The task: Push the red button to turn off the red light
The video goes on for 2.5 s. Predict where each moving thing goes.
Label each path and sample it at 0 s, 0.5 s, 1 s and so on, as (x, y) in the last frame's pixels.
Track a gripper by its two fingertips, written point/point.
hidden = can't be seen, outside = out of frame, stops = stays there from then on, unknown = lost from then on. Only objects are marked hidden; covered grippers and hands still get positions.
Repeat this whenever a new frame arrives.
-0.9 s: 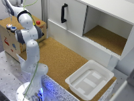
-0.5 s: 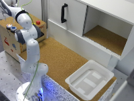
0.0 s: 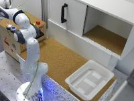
gripper: (9, 19)/(0, 18) (11, 19)/(3, 18) (9, 20)/(5, 19) (8, 21)/(8, 21) (8, 21)/(8, 21) (9, 21)/(9, 21)

